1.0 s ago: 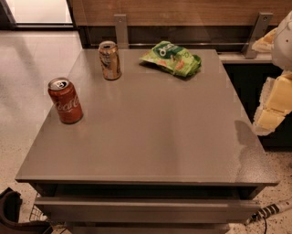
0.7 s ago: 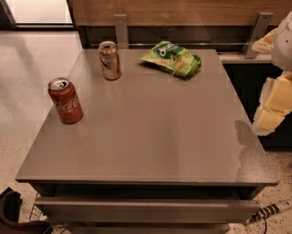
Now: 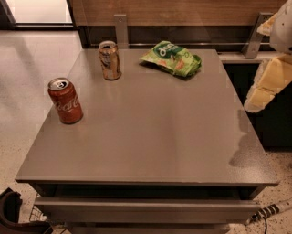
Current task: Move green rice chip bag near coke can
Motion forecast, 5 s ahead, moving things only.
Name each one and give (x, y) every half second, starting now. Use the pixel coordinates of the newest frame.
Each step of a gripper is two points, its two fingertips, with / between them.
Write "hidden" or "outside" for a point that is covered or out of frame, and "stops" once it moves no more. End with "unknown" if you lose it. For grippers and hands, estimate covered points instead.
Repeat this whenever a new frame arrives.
robot gripper with yellow fingers: (250, 108)/(259, 30) (233, 75)/(254, 16) (213, 48)/(235, 16) (195, 43)/(214, 16) (189, 44)/(206, 19) (187, 47)/(201, 26) (177, 54)/(190, 36) (167, 61)/(180, 43) (160, 65)/(174, 47) (160, 65)/(170, 50) (161, 64)/(167, 54)

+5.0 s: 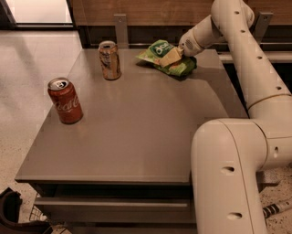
green rice chip bag: (168, 58) (168, 58) (168, 58) (179, 50) (190, 44) (192, 46) (189, 56) (166, 74) (141, 90) (131, 101) (132, 108)
robot gripper with yellow fingers: (161, 64)/(167, 54) (161, 64)/(167, 55) (161, 64)/(167, 55) (172, 56)/(178, 47) (183, 50)/(189, 40) (185, 53)/(191, 42) (183, 65)/(189, 52) (164, 86)/(169, 69) (143, 104)/(147, 83) (134, 111)/(135, 87) (135, 113)/(134, 84)

